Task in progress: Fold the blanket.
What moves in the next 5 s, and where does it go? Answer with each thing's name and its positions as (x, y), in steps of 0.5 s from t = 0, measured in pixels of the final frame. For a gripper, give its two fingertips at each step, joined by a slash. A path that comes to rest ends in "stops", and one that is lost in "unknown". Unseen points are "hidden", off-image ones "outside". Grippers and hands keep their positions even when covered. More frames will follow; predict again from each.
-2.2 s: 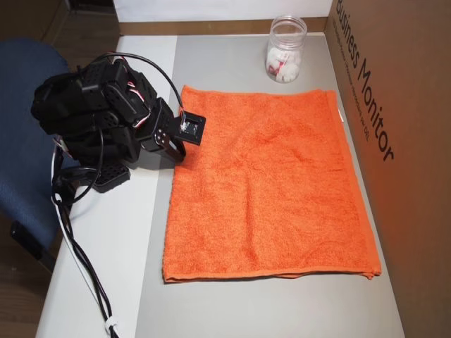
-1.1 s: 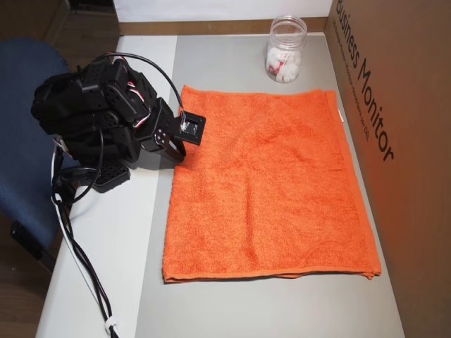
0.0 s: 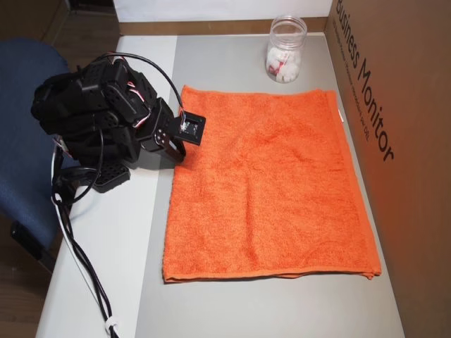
black robot gripper: (181, 161)/(185, 155) (180, 154)/(184, 149) (184, 148)/(188, 143) (182, 149)/(186, 144) (163, 152)/(168, 148) (144, 160)/(152, 157) (129, 189)/(143, 186) (123, 231)/(148, 227) (137, 270)/(160, 266) (149, 278)/(172, 273) (152, 280)/(175, 272)

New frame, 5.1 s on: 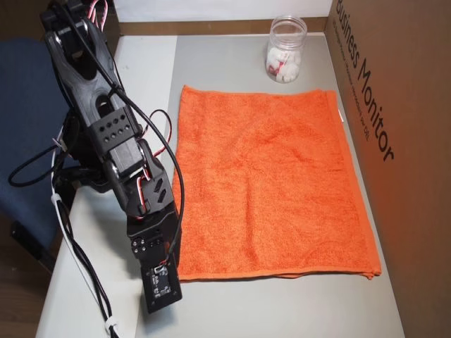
orange towel: (266, 187) (266, 187) (266, 187) (266, 187) (265, 187) (265, 187) (269, 184) (279, 181) (287, 176) (291, 169) (293, 160)
black robot gripper: (152, 280)/(175, 272) (165, 280)/(182, 271) (171, 278)/(180, 272) (172, 271)/(178, 268) (166, 258)/(172, 255) (161, 245)/(167, 242) (175, 215)/(182, 212) (215, 185)/(221, 179) (260, 149)/(265, 142) (292, 109)/(295, 101) (312, 75)/(314, 68)

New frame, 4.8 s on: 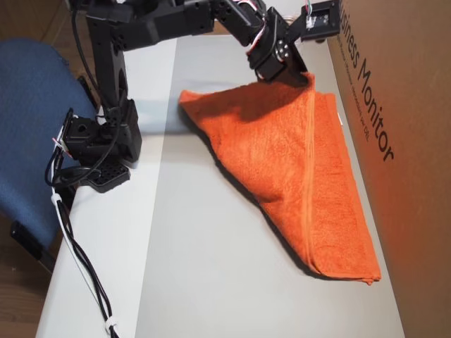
orange towel: (293, 163) (294, 154) (295, 151) (296, 148) (296, 151) (296, 155) stops
black robot gripper: (307, 84)/(309, 77) (319, 60)/(321, 54) (325, 57)/(327, 51) (328, 57)/(330, 52) (319, 67)/(321, 62) (316, 78)/(316, 72) (318, 80)/(313, 72) (317, 80)/(308, 70) (307, 73)/(299, 58) (290, 66)/(285, 48) (252, 63)/(248, 44)

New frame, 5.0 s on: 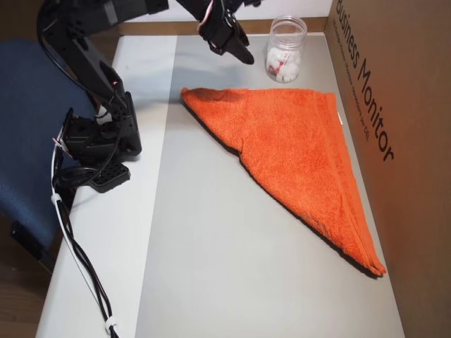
orange towel: (297, 158) (297, 158) (297, 158) (297, 158) (297, 158) (297, 158) (297, 158) (297, 158) (297, 158) (294, 157) (282, 152)
black robot gripper: (252, 63)/(248, 44) (223, 50)/(208, 40) (200, 62)/(184, 67) (190, 82)/(174, 86) (191, 86)/(175, 92) (192, 90)/(176, 98) (193, 94)/(177, 104) (190, 93)/(181, 102) (189, 93)/(182, 102) (185, 92)/(178, 99) (172, 85)/(166, 90)

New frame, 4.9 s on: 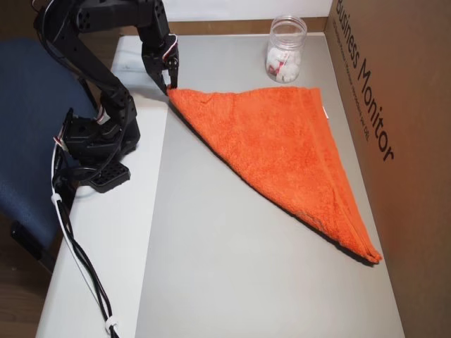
orange towel: (285, 154) (271, 148) (267, 145) (269, 143) (271, 143) (277, 146) (283, 149) (285, 157) (285, 163) stops
black robot gripper: (173, 89)/(168, 94) (166, 71)/(161, 74) (167, 52)/(163, 54) (183, 31)/(179, 33) (203, 15)/(200, 17) (244, 17)/(241, 17) (285, 20)/(282, 17) (315, 74)/(315, 69) (334, 130)/(336, 121) (318, 137)/(320, 123) (302, 145)/(305, 124)

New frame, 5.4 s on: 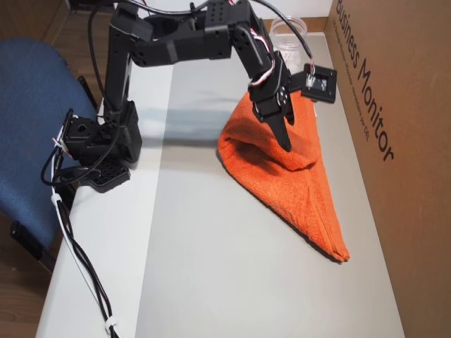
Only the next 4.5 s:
orange towel: (285, 163) (285, 163) (285, 163) (285, 163) (285, 163) (285, 163) (293, 170) (301, 177) (309, 184) (313, 197)
black robot gripper: (289, 151)/(292, 125) (305, 162)/(308, 135) (306, 152)/(306, 128) (289, 164)/(291, 140) (285, 161)/(288, 141) (280, 158)/(284, 142) (294, 157)/(297, 144) (308, 157)/(310, 146) (322, 156)/(323, 147) (333, 199)/(335, 189)

